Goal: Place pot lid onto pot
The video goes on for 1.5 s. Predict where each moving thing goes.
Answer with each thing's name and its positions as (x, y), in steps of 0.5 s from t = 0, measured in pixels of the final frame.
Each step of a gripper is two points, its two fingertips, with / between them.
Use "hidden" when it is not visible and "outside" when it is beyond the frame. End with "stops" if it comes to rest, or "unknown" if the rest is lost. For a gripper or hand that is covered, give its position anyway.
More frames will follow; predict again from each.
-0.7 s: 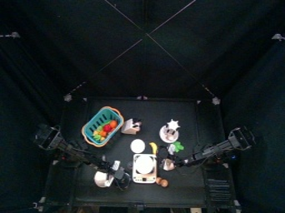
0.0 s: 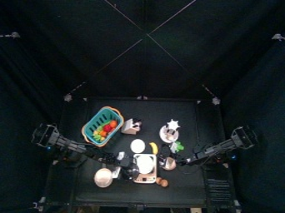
transparent pot lid: (131, 172) (141, 165) (144, 165) (145, 165)
robot's left gripper: (133, 166)/(131, 174) (141, 160)/(139, 168) (148, 160)/(145, 168) (148, 161)/(146, 168)

